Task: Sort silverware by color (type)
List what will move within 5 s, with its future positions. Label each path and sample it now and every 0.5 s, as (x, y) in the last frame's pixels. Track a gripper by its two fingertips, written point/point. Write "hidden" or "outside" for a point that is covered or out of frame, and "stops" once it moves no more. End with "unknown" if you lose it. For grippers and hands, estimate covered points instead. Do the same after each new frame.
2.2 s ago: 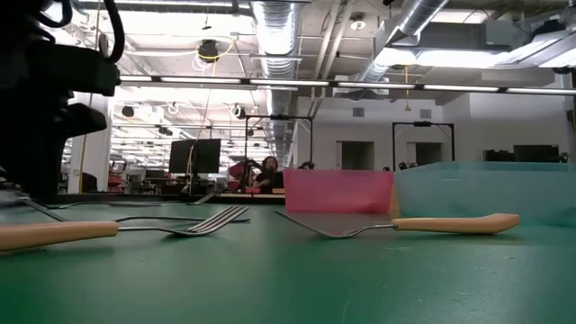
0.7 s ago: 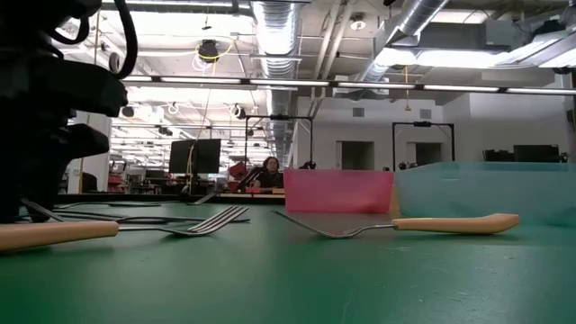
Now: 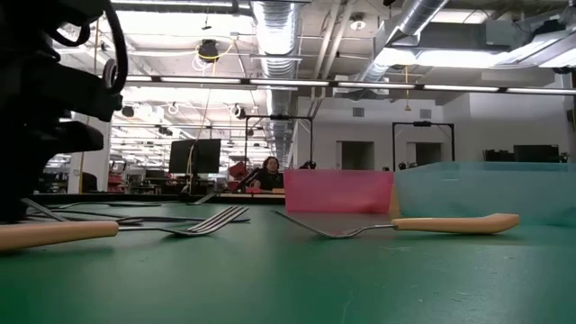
silver fork: (59, 218) (61, 159) (154, 101) (211, 54) (222, 53) (208, 107) (215, 99) (224, 87) stops
robot's left gripper: (1, 222)/(1, 223) (76, 161)/(76, 161) (180, 86)/(180, 86) (227, 48)/(227, 48) (229, 50)/(229, 50) (206, 119)/(206, 119) (201, 111)/(201, 111) (213, 97)/(213, 97) stops
robot's right gripper: outside/(383, 5) outside outside (310, 0)/(316, 11) outside (281, 23)/(276, 31) (253, 45)/(249, 54) (239, 56)/(237, 62) (244, 88)/(240, 92) (241, 92)/(239, 95) (242, 93)/(241, 95)

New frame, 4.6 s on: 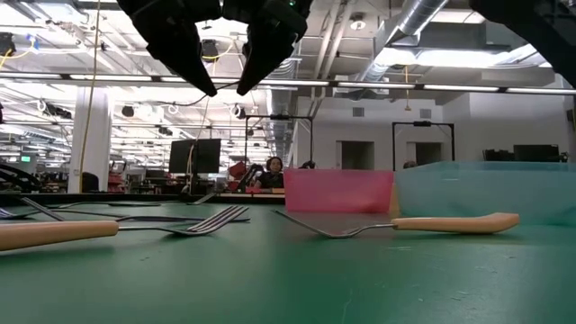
silver fork: (225, 87) (225, 87) (230, 98) (243, 87) (268, 63) hidden hidden hidden hidden hidden hidden
robot's left gripper: (216, 94)/(216, 94) (216, 94)/(216, 94) (214, 93)/(213, 91) (209, 44)/(211, 40) (189, 7)/outside outside outside outside outside outside outside
robot's right gripper: (242, 93)/(240, 95) (242, 93)/(241, 95) (247, 99)/(247, 100) (247, 85)/(248, 87) (263, 61)/(265, 63) outside outside outside outside outside outside

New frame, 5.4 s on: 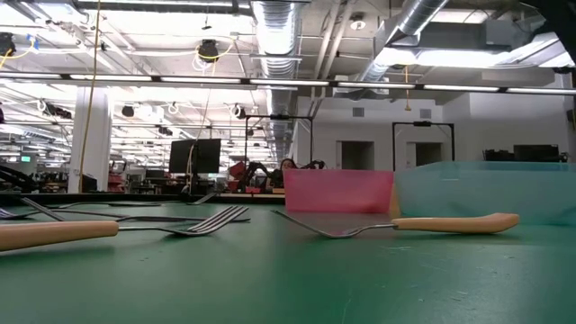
silver fork: hidden hidden hidden hidden hidden hidden (353, 59) (401, 128) hidden hidden hidden
robot's left gripper: outside outside outside outside outside outside outside outside outside outside (199, 0)/outside
robot's right gripper: outside outside outside outside (285, 11)/(286, 12) (323, 54)/(324, 55) (344, 56)/(345, 57) (387, 133)/(388, 133) (427, 180)/(428, 180) (448, 194)/(449, 194) (445, 205)/(446, 205)

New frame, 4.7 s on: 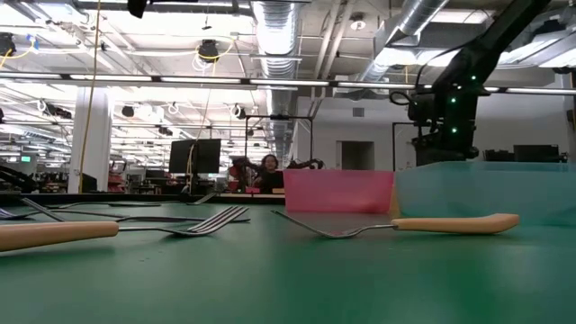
robot's left gripper: (199, 0)/outside (199, 1)/outside (198, 3)/outside (198, 3)/outside (198, 3)/outside (198, 3)/outside (198, 3)/outside outside outside outside outside
robot's right gripper: (448, 194)/(449, 194) (441, 208)/(442, 208) (442, 209)/(444, 208) (443, 211)/(445, 210) (443, 211)/(445, 210) (439, 208)/(443, 206) (425, 187)/(429, 186) (413, 152)/(416, 152) (398, 97)/(402, 99) (381, 51)/(381, 59) (409, 3)/(404, 17)

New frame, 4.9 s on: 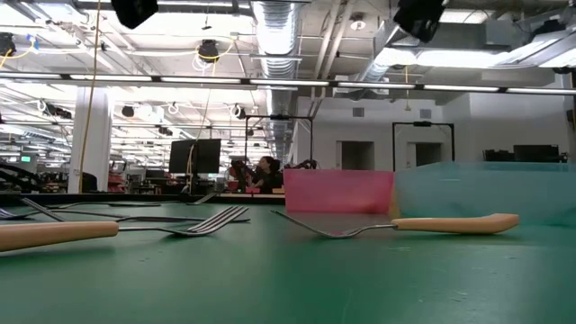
silver fork: (97, 205) (97, 205) (97, 205) (97, 205) (97, 205) (97, 205) (97, 205) (97, 205) (97, 205) (112, 177) (153, 131)
robot's left gripper: outside (129, 39)/(120, 16) (126, 56)/(117, 37) (152, 114)/(160, 109) (94, 161)/(105, 162) (80, 184)/(93, 187) (88, 196)/(99, 199) (83, 211)/(89, 214) (83, 213)/(84, 213) (107, 181)/(107, 181) (159, 133)/(159, 133)
robot's right gripper: (399, 7)/(395, 20) (463, 5)/(455, 20) (497, 34)/(488, 49) (458, 33)/(453, 46) (457, 32)/(452, 45) (454, 32)/(450, 46) (454, 32)/(450, 45) (453, 31)/(449, 44) (449, 33)/(446, 45) (433, 28)/(431, 40) (386, 7)/(384, 19)

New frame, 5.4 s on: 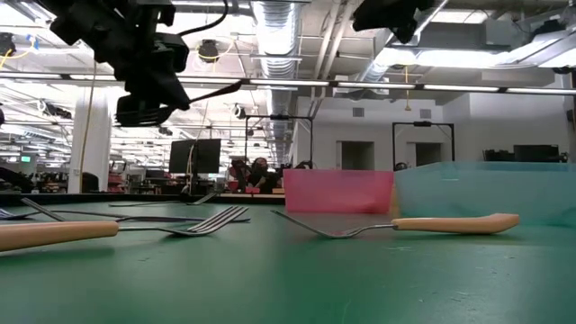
silver fork: (176, 104) (160, 121) (180, 96) (196, 51) (211, 16) hidden hidden hidden hidden hidden hidden
robot's left gripper: (188, 105)/(188, 105) (173, 120)/(173, 120) (178, 121)/(178, 121) (200, 54)/(200, 54) (214, 14)/(214, 14) outside outside outside outside outside outside
robot's right gripper: (354, 14)/(354, 24) (314, 44)/(310, 49) (296, 32)/(291, 35) outside outside outside outside outside outside outside outside

